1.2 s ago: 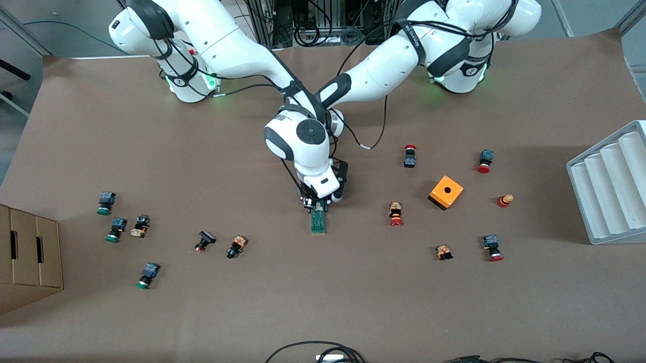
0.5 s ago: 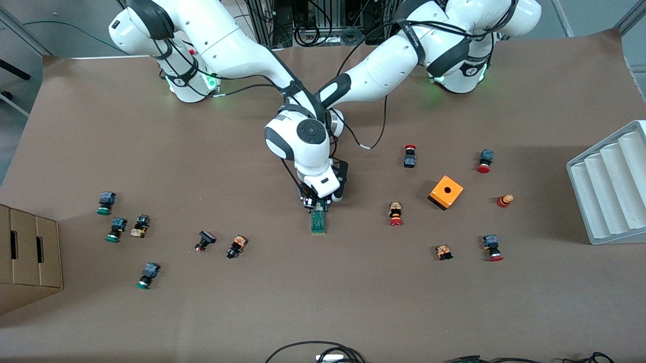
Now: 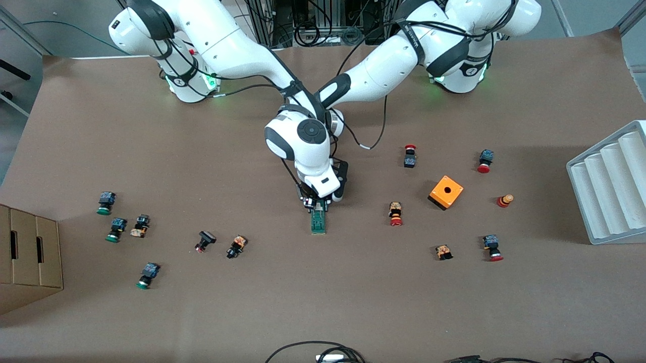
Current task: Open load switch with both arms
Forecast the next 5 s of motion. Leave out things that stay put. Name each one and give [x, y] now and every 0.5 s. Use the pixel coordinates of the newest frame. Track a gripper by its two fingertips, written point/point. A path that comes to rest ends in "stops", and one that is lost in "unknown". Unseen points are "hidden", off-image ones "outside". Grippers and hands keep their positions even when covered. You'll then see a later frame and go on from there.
robot's left gripper: [310, 214]/[326, 213] [310, 214]/[326, 213] [310, 214]/[326, 213] [310, 214]/[326, 213] [309, 214]/[326, 213] [309, 214]/[326, 213] [303, 211]/[329, 209] [307, 203]/[331, 197] [309, 193]/[334, 188] [318, 191]/[344, 188] [335, 191]/[367, 194]
robot's right gripper: [314, 208]/[316, 199] [314, 208]/[316, 199] [315, 212]/[318, 196] [306, 216]/[314, 192] [280, 215]/[296, 190] [229, 224]/[258, 203] [158, 225]/[193, 212] [92, 218]/[129, 213] [59, 216]/[96, 214] [60, 210]/[97, 208] [46, 195]/[84, 192]

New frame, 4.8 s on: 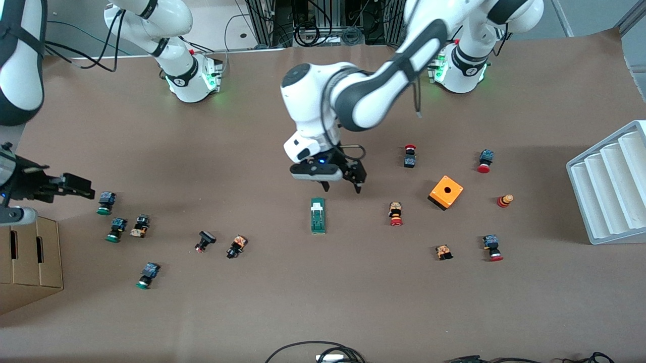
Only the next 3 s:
robot's left gripper: [329, 191]/[358, 192] [346, 190]/[380, 196] [391, 195]/[428, 203] [457, 197]/[497, 207] [508, 179]/[550, 186] [535, 168]/[577, 171] [538, 166]/[580, 168]
robot's right gripper: [54, 199]/[92, 196] [38, 193]/[76, 191] [53, 195]/[90, 193] [54, 182]/[91, 180] [56, 170]/[92, 172] [61, 168]/[96, 170] [63, 169]/[98, 170]

